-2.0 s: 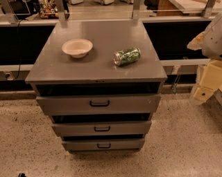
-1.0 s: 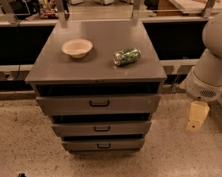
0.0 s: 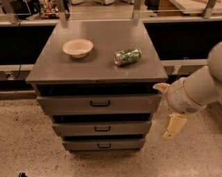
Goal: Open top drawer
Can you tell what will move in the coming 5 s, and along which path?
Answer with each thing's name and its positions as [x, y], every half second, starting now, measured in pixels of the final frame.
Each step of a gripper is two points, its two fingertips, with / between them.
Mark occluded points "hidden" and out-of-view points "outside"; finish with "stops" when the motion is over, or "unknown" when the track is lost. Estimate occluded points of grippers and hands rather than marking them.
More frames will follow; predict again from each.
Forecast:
gray metal drawer with black handle: [99, 101] [99, 101] [99, 101] [99, 101] [99, 101] [99, 101] [99, 101] [99, 102] [99, 104] [98, 108] [98, 110]
robot gripper with yellow fingers: [154, 86]/[167, 137] [144, 90]/[153, 138] [134, 93]/[140, 139] [127, 94]/[131, 137] [127, 92]/[130, 132] [127, 89]/[130, 127] [128, 90]/[130, 122] [129, 94]/[131, 120] [129, 98]/[133, 125] [133, 106]/[137, 137] [134, 105]/[142, 144]

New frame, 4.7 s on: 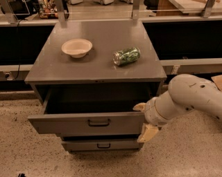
robot gripper with yellow fingers: [134, 109]/[139, 141] [134, 103]/[143, 145] [134, 97]/[148, 149] [132, 95]/[141, 137] [128, 95]/[133, 121] [126, 95]/[129, 110] [126, 99]/[127, 105] [126, 105]/[127, 110] [126, 112]/[127, 114] [126, 114]/[127, 116] [123, 113]/[125, 116]

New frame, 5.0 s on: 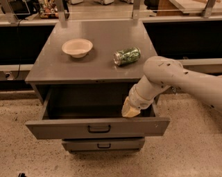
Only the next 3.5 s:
gray metal drawer with black handle: [98, 113] [98, 113] [98, 113] [98, 113] [98, 113] [98, 115] [97, 117] [97, 120]
robot gripper with yellow fingers: [123, 113]/[125, 116] [120, 111]/[122, 114] [120, 110]/[121, 112] [121, 110]/[122, 112] [122, 113]/[123, 115] [124, 118]/[125, 121] [125, 122]/[127, 124] [126, 127]/[127, 129]

